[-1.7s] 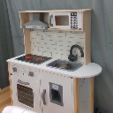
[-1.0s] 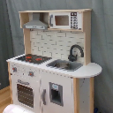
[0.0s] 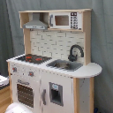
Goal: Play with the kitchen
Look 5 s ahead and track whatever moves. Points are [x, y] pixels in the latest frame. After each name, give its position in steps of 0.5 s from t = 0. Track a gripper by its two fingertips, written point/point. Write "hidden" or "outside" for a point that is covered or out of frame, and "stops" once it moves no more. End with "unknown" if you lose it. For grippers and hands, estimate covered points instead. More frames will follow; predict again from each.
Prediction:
white robot gripper: [0, 74]/[9, 77] [2, 72]/[11, 76] [4, 71]/[14, 74] [6, 70]/[16, 73] [8, 69]/[17, 72] [10, 69]/[18, 71] [11, 69]/[17, 71] [12, 69]/[16, 70] [13, 68]/[17, 71] stops

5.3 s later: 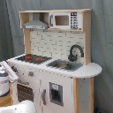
white robot gripper: [13, 67]/[16, 72] [14, 67]/[16, 72] [14, 67]/[16, 72] [13, 66]/[16, 73] [9, 66]/[13, 76] [7, 67]/[11, 79] [6, 68]/[10, 80] [6, 70]/[9, 83] [8, 72]/[10, 85] [16, 75]/[17, 87] [21, 77]/[23, 90]

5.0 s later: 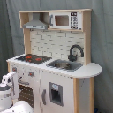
white oven door with window and gray handle: [25, 97] [25, 97] [25, 97] [25, 97] [25, 97] [24, 98] [22, 99] [20, 99] [17, 100] [15, 100] [15, 100]
white robot gripper: [21, 77]/[23, 90] [24, 78]/[24, 90] [26, 79]/[26, 90] [27, 80]/[27, 90] [26, 82]/[26, 88] [25, 83]/[25, 87] [21, 85]/[21, 87] [18, 86]/[18, 88] [14, 87]/[14, 89] [12, 86]/[12, 90] [12, 84]/[11, 92]

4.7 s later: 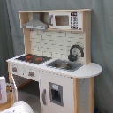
white robot gripper: [12, 85]/[12, 91] [12, 83]/[11, 93] [9, 78]/[9, 90] [4, 72]/[6, 85] [2, 66]/[5, 79] [1, 62]/[4, 76] [0, 58]/[4, 72] [0, 55]/[3, 69] [1, 52]/[4, 66] [3, 51]/[5, 65] [5, 51]/[8, 64]

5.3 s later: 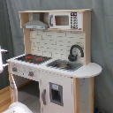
white robot gripper: [7, 52]/[9, 64] [10, 54]/[12, 66] [14, 57]/[15, 69] [15, 61]/[15, 72] [16, 66]/[15, 75] [17, 69]/[17, 77] [19, 72]/[20, 80] [22, 74]/[23, 81] [23, 75]/[24, 82] [23, 77]/[25, 84] [23, 79]/[25, 86]

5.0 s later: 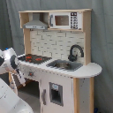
white oven door with window and gray handle: [15, 100] [15, 100] [15, 100] [15, 100] [15, 100] hidden hidden hidden [6, 99] stops
white robot gripper: [23, 79]/[25, 86] [23, 80]/[25, 87] [23, 80]/[26, 88] [24, 82]/[27, 89] [25, 84]/[28, 91] [21, 86]/[23, 94] [15, 87]/[17, 96] [10, 88]/[12, 97] [7, 89]/[9, 97] [8, 88]/[10, 97] [9, 88]/[11, 96]

